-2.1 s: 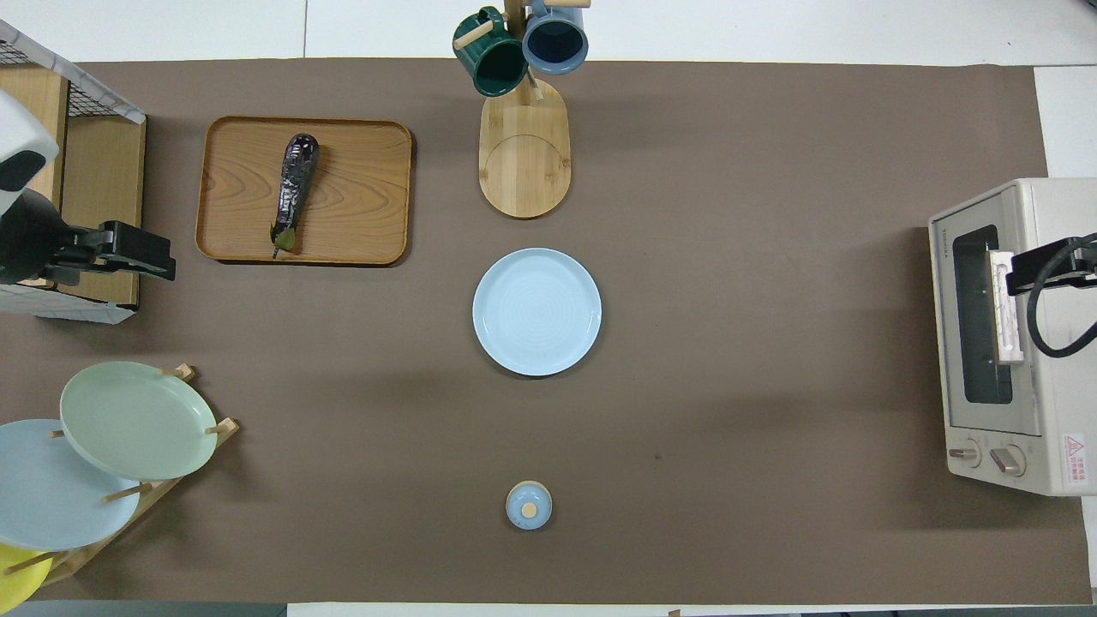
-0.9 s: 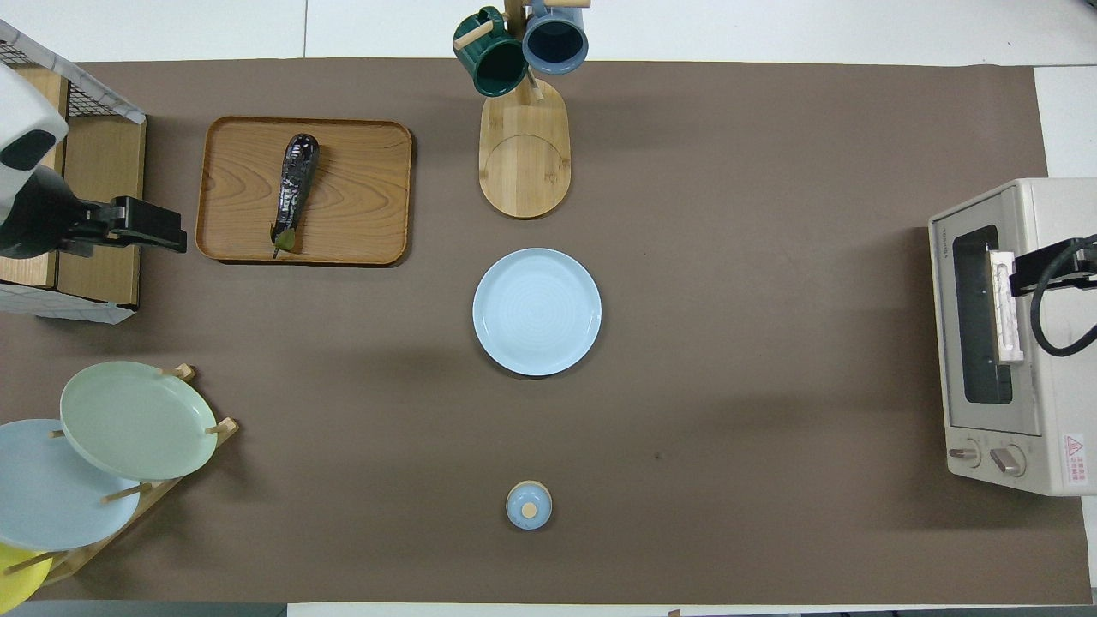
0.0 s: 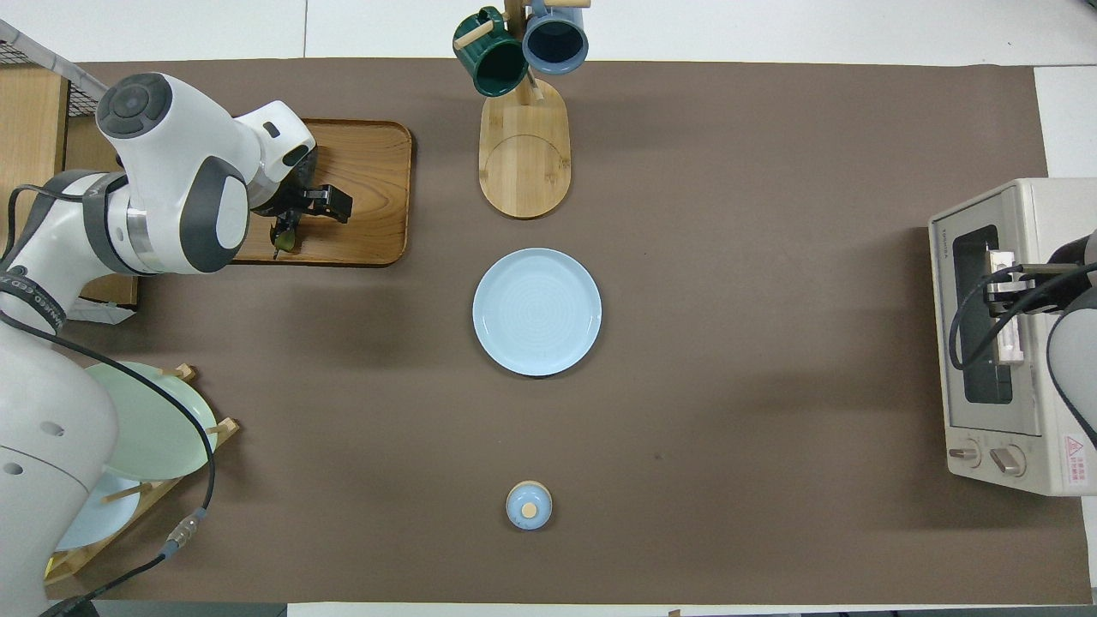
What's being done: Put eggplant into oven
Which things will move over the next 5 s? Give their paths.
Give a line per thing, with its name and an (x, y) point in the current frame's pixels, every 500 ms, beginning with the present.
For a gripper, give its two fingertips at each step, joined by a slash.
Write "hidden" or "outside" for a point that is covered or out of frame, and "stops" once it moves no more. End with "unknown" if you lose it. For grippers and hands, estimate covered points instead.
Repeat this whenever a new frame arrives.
dark purple eggplant: (295, 194) (290, 190) (291, 192) (303, 191) (307, 188) (334, 204) (477, 290) (534, 319) stops
oven door with glass window: (986, 314) (985, 314) (982, 314) (945, 315) (915, 317) (898, 319) (891, 321) stops
robot's left gripper: (338, 211)/(282, 208) (331, 211)/(274, 204) (322, 200)/(264, 193) (327, 212)/(275, 205) (312, 210)/(294, 208) (317, 217)/(297, 217) (501, 311)/(480, 311) (536, 342)/(517, 342) (536, 336)/(517, 337) (511, 308)/(449, 315) (293, 236)/(221, 245)
robot's right gripper: (998, 308)/(998, 307) (1005, 302)/(1004, 302) (998, 303)/(997, 303) (938, 304)/(937, 304) (861, 309)/(860, 309) (834, 312)/(833, 312) (820, 315)/(820, 315) (797, 309)/(797, 309) (811, 309)/(774, 303) (818, 308)/(757, 300) (765, 294)/(697, 291)

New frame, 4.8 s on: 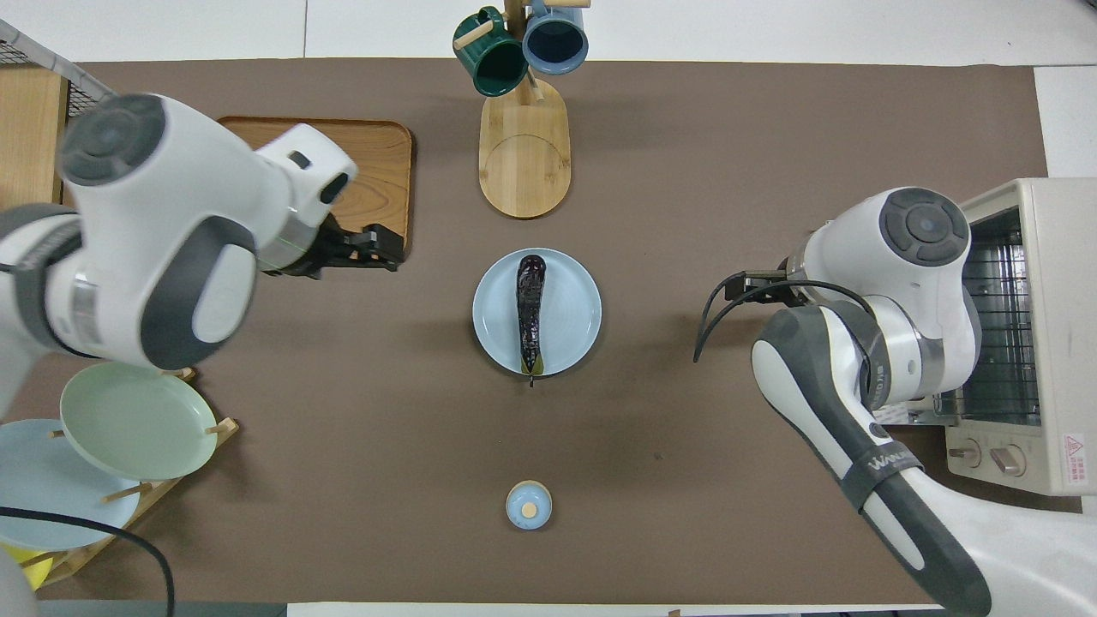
dark purple eggplant: (531, 314) (531, 314) hidden (531, 314) (531, 314) (531, 314) (540, 319) (603, 299) (732, 273) hidden hidden
light blue plate: (537, 310) (537, 310) (537, 310) (537, 310) (537, 310) (537, 310) (547, 320) (611, 303) (747, 276) hidden hidden
robot's left gripper: (383, 256)/(313, 265) (228, 245)/(150, 251) (210, 274)/(125, 277) (206, 289)/(121, 291) (206, 289)/(121, 291) (196, 284)/(109, 285) (176, 282)/(88, 283) (175, 282)/(87, 283) (167, 280)/(79, 282) (158, 282)/(67, 283) (158, 282)/(67, 283)
robot's right gripper: (800, 300)/(737, 297) (685, 300)/(615, 295) (548, 318)/(483, 310) (506, 322)/(444, 318) (500, 326)/(440, 323) (495, 322)/(452, 320) (480, 321)/(478, 321) (540, 300)/(538, 301) (672, 274)/(670, 274) (846, 283)/(844, 283) (882, 304)/(880, 304)

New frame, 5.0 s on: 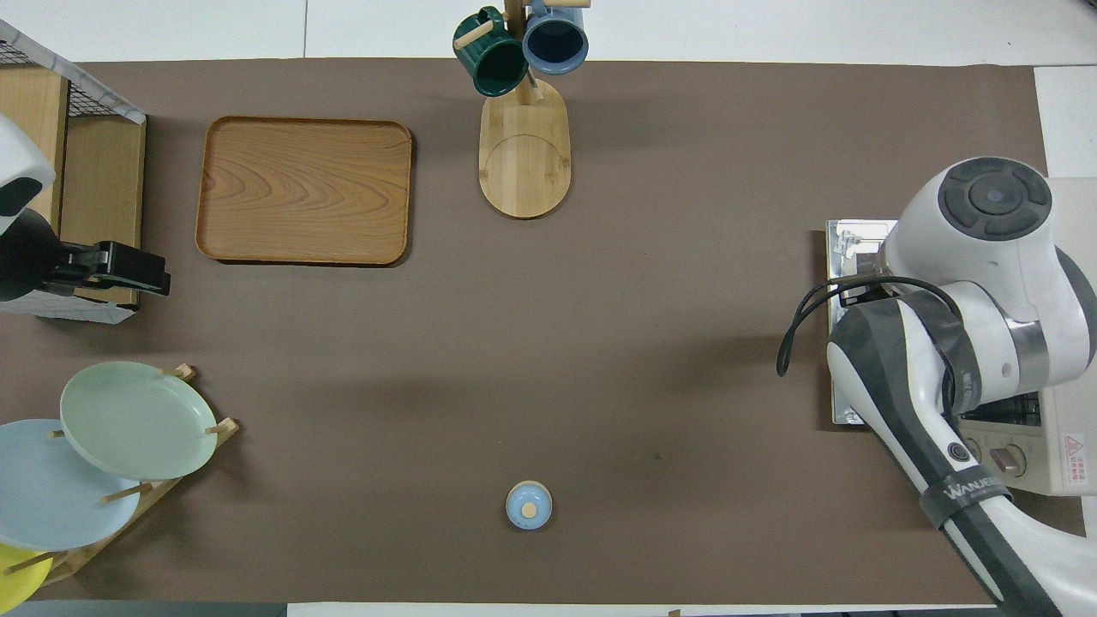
oven door with glass window: (890, 322) (890, 322) (890, 322) (890, 322) (890, 322) (890, 322) (890, 322) (890, 322) (893, 320) (944, 312) (986, 314)
robot's right gripper: (882, 304)/(880, 304) (922, 312)/(920, 313) (939, 324)/(937, 324) (949, 318)/(914, 323) (878, 303)/(852, 306) (813, 314)/(812, 314) (802, 325)/(801, 325) (819, 325)/(818, 325) (827, 323)/(827, 323) (916, 314)/(916, 314) (1004, 319)/(1003, 319)

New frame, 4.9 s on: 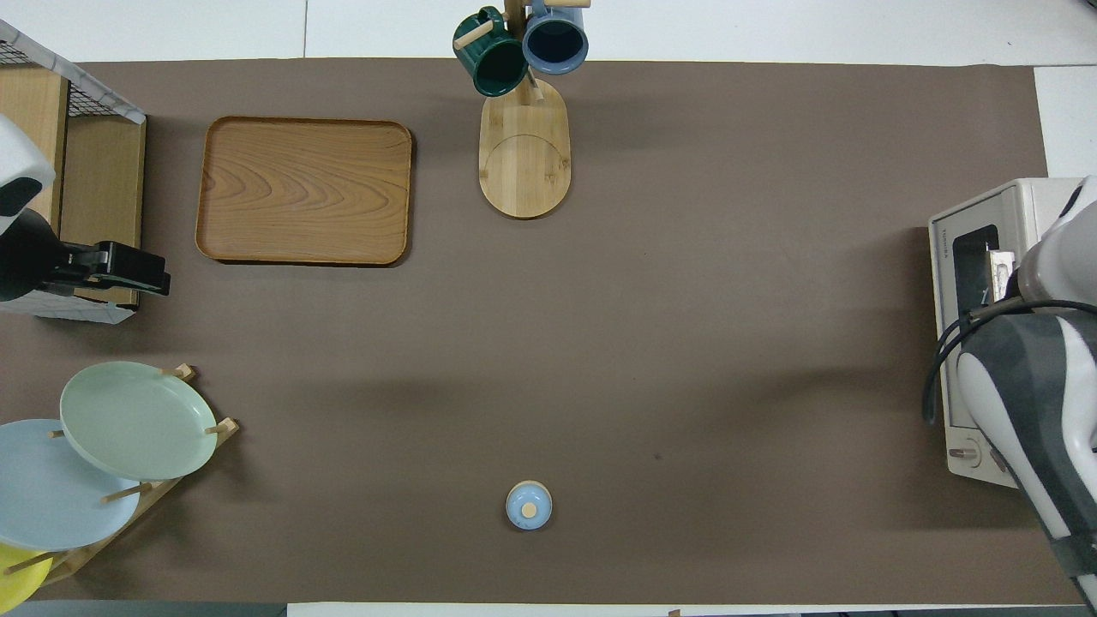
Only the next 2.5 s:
robot's right gripper: (1006, 316)/(1005, 317) (1080, 301)/(1036, 308) outside/(1019, 308) outside/(1017, 305) outside/(1027, 304) outside/(1030, 300)

